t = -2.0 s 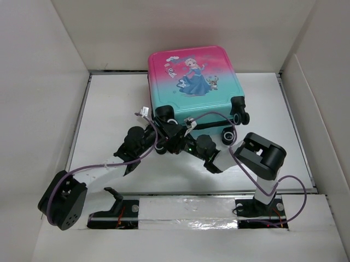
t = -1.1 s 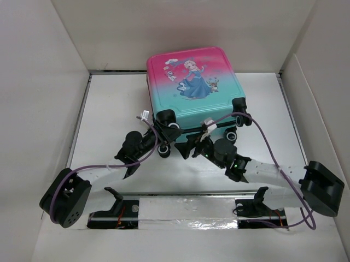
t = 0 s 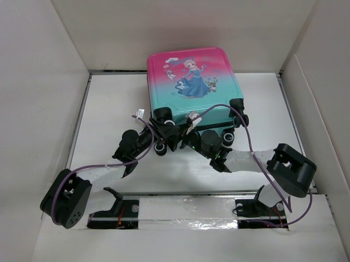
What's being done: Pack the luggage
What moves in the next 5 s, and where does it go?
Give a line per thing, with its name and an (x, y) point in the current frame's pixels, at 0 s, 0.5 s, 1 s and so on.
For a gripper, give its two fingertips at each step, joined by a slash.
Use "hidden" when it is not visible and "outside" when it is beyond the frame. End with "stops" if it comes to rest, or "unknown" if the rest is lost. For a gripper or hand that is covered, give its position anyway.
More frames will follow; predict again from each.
robot's left gripper: (177, 130)/(180, 127) (173, 130)/(179, 127) (153, 132)/(160, 130) (154, 147)/(159, 146) (156, 137)/(163, 136) (160, 131)/(165, 131) (162, 130)/(164, 130) (150, 129)/(152, 129) (147, 129)/(149, 128) (149, 128)/(151, 128) (143, 127)/(144, 127)
robot's right gripper: (163, 135)/(173, 126) (162, 133)/(169, 126) (163, 132)/(169, 126) (163, 132)/(170, 126) (163, 132)/(170, 126) (163, 132)/(169, 126) (163, 131)/(170, 125) (172, 123)/(174, 121) (160, 131)/(172, 121) (147, 129)/(160, 121) (155, 128)/(169, 120)

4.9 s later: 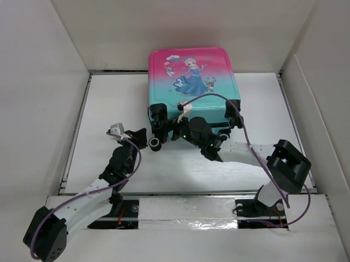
pink and teal princess suitcase: (193, 91) (193, 91) (193, 91) (193, 91) (194, 91) (196, 92) (198, 92) (199, 93) (199, 98) (199, 99) (194, 104)
robot's left gripper: (143, 128)/(144, 128) (154, 128)/(156, 128) (158, 127)/(159, 127) (158, 126)/(159, 126) (153, 130)/(157, 129) (157, 134)/(164, 133) (162, 133)/(169, 134) (166, 134)/(168, 134) (158, 133)/(160, 132) (135, 123)/(150, 117) (111, 114)/(123, 107)
robot's right gripper: (154, 129)/(167, 122) (155, 128)/(169, 120) (150, 127)/(164, 119) (154, 124)/(163, 120) (156, 124)/(164, 120) (163, 126)/(172, 122) (167, 127)/(175, 123) (169, 130)/(177, 125) (181, 140)/(188, 134) (179, 142)/(186, 136) (147, 150)/(159, 136)

